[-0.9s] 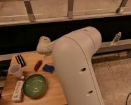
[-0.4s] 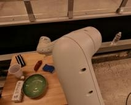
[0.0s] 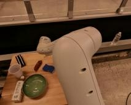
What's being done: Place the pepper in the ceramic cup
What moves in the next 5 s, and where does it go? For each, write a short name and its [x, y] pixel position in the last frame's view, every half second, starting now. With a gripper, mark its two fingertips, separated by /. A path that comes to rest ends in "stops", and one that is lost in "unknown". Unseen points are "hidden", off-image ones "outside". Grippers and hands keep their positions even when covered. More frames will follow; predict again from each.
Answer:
robot's right gripper: [46, 57]/[58, 52] [46, 57]/[58, 52] [46, 57]/[58, 52] [41, 57]/[53, 53] [35, 61]/[47, 56] [31, 65]/[43, 59] [30, 66]/[42, 61] [31, 66]/[43, 61] [30, 67]/[42, 62] [32, 68]/[41, 65] [35, 65]/[37, 64]

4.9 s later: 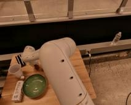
red pepper: [37, 65] [37, 64] [38, 60] [37, 55] [33, 53] [26, 53] [21, 55] [18, 58] [16, 62] [16, 65] [15, 66]
robot's right gripper: [35, 65]/[38, 64] [36, 64]/[37, 64] [36, 62]/[37, 62] [37, 56]/[38, 55] [32, 51]/[33, 51] [26, 50]/[26, 50] [19, 54]/[20, 53] [16, 57]/[16, 57] [14, 60]/[14, 59] [13, 63]/[14, 62] [12, 65]/[13, 64]

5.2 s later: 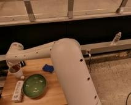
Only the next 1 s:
red pepper: [15, 67] [15, 67] [15, 70]
robot's right gripper: [12, 65]/[14, 64] [8, 68]/[18, 62] [5, 69]/[20, 61]

